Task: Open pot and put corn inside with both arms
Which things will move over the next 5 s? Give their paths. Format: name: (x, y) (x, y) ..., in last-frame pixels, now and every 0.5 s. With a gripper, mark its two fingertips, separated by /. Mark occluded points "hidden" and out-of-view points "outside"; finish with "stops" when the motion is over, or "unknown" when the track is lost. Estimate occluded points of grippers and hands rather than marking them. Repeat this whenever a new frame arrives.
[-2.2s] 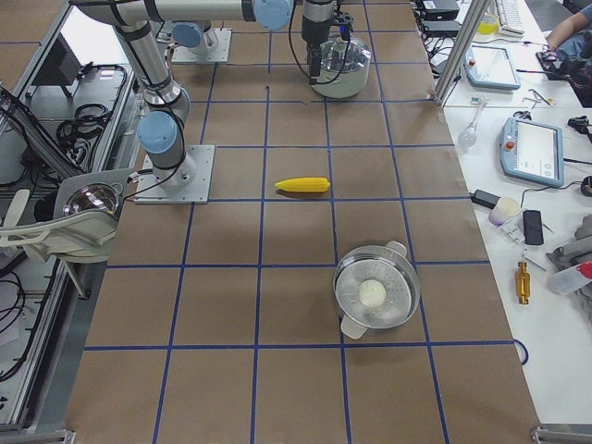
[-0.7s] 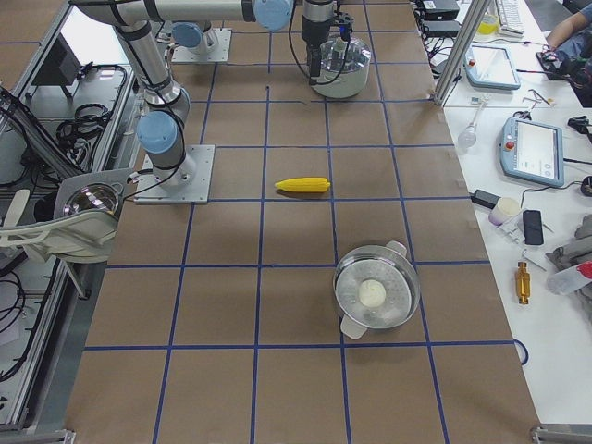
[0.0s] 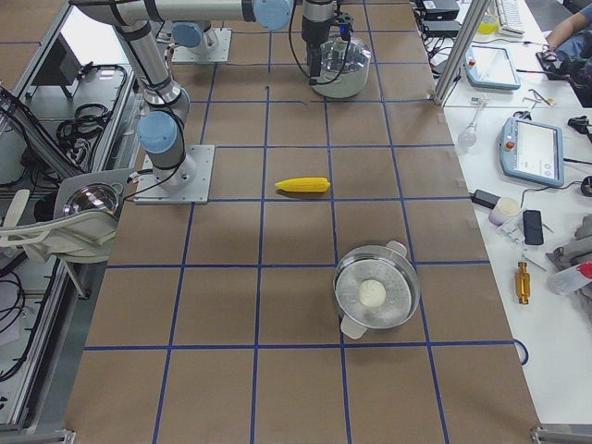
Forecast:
glass pot lid: (339, 53) (339, 53) (339, 53) (339, 53) (339, 53) (339, 53) (339, 53) (339, 53) (340, 51) (341, 35) (342, 18)
robot's left gripper: outside outside outside outside outside outside/(337, 7) (343, 22)/(346, 34) (343, 32)/(346, 44) (343, 38)/(345, 48) (344, 39)/(346, 46) (346, 10)/(348, 16)
robot's right gripper: (311, 66)/(313, 84) (311, 66)/(313, 84) (311, 67)/(313, 84) (311, 67)/(313, 85) (312, 67)/(314, 85) (317, 76)/(319, 94) (322, 115)/(321, 135) (313, 154)/(312, 174) (305, 170)/(304, 191) (308, 178)/(308, 198) (312, 182)/(311, 192)

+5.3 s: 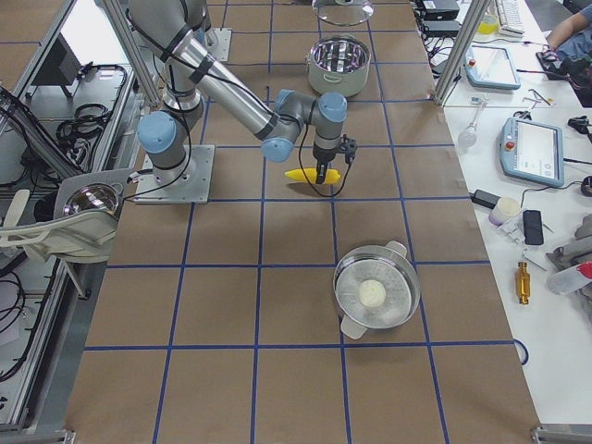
yellow corn cob: (314, 176) (338, 115) (347, 64) (348, 51) (344, 58) (341, 65) stops
glass pot lid: (342, 9) (338, 10) (329, 20) (325, 25) (324, 27) stops
robot's left gripper: outside/(348, 2) outside/(341, 5) (329, 13)/(331, 18) (327, 16)/(328, 22) (326, 16)/(327, 21) (325, 18)/(326, 23) (324, 14)/(327, 23) (330, 2)/(335, 12) outside outside outside
robot's right gripper: (320, 173)/(319, 183) (345, 112)/(344, 120) (354, 55)/(354, 61) (353, 41)/(355, 47) (349, 45)/(352, 50) (346, 35)/(353, 47) (356, 34)/(362, 47) (349, 56)/(350, 72) (325, 69)/(327, 87) (311, 62)/(312, 80) (306, 62)/(307, 81)

